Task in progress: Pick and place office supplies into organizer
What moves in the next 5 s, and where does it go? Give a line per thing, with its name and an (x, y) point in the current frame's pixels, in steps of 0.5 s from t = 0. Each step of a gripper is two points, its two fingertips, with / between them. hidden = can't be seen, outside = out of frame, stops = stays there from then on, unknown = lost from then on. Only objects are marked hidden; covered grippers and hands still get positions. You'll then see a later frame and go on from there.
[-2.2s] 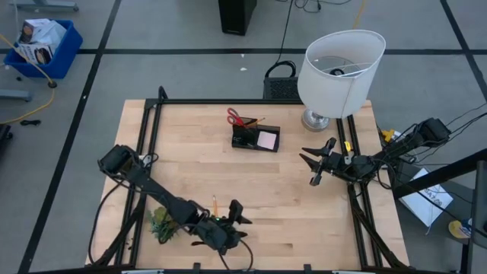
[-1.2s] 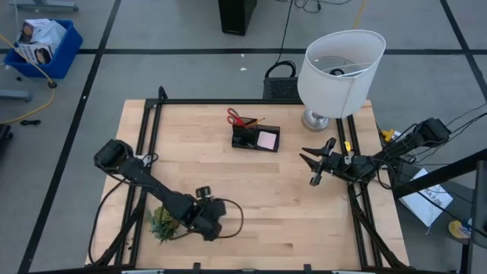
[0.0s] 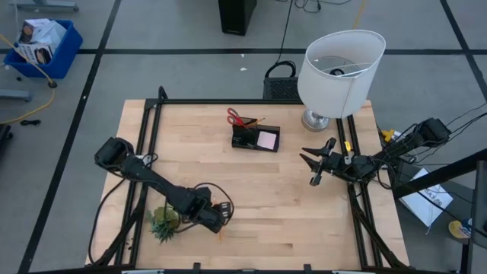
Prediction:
orange pencil: (218, 219) (218, 219) (218, 219) (225, 218) stops
robot's left gripper: (211, 217)/(221, 215) (208, 214)/(217, 212) (206, 217)/(215, 214) (206, 217)/(216, 214) (209, 215)/(216, 213) (214, 210)/(215, 210) (219, 195)/(220, 195) (231, 161)/(231, 161) (241, 144)/(242, 145) (251, 141)/(251, 142) (250, 138)/(251, 146)

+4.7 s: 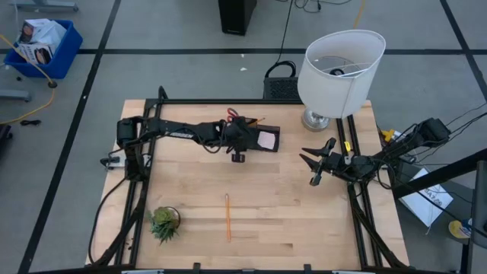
robot's left gripper: (250, 136)/(250, 142) (244, 149)/(245, 156) (235, 151)/(237, 160) (235, 150)/(237, 157) (235, 152)/(238, 160) (237, 156)/(237, 156) (238, 158)/(239, 160) (239, 163)/(242, 172) (242, 161)/(244, 167) stops

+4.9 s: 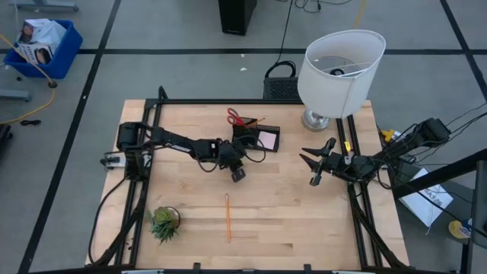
small green eraser: hidden hidden hidden (239, 169) hidden (240, 169) (240, 154) (239, 139) (245, 140) (249, 141) (250, 141)
robot's left gripper: (243, 163)/(243, 165) (243, 166)/(244, 168) (236, 168)/(239, 176) (236, 165)/(239, 175) (241, 168)/(242, 171) (241, 168)/(243, 172) (238, 155)/(240, 159) (238, 139)/(240, 142) (242, 136)/(244, 140) (244, 146)/(247, 155) (250, 196)/(244, 212)

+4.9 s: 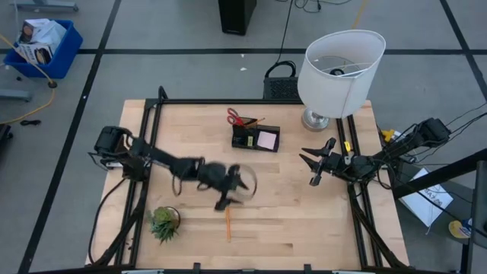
robot's left gripper: (249, 189)/(245, 203) (241, 202)/(240, 222) (231, 199)/(232, 216) (228, 196)/(238, 200) (224, 194)/(238, 192) (222, 199)/(236, 197) (222, 197)/(235, 195) (216, 192)/(231, 195) (219, 190)/(234, 193) stops

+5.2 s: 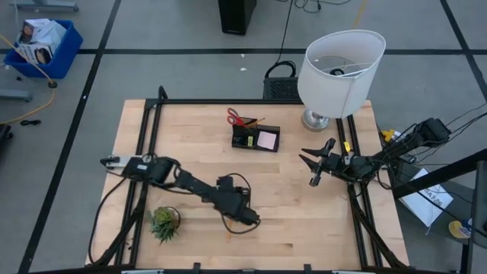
robot's left gripper: (216, 186)/(232, 186) (222, 196)/(237, 195) (223, 195)/(238, 195) (220, 196)/(235, 196) (219, 194)/(234, 195) (220, 191)/(235, 191) (221, 196)/(236, 195) (223, 199)/(238, 199) (224, 200)/(237, 199) (228, 202)/(229, 202) (228, 201)/(228, 201)

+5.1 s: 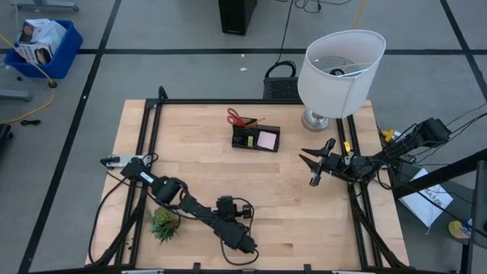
robot's left gripper: (228, 201)/(229, 201) (229, 200)/(229, 200) (230, 200)/(230, 200) (228, 201)/(229, 201) (219, 210)/(222, 209) (215, 208)/(231, 206) (210, 206)/(227, 207) (209, 206)/(225, 208) (223, 215)/(236, 218) (230, 212)/(239, 213) (238, 199)/(249, 199)

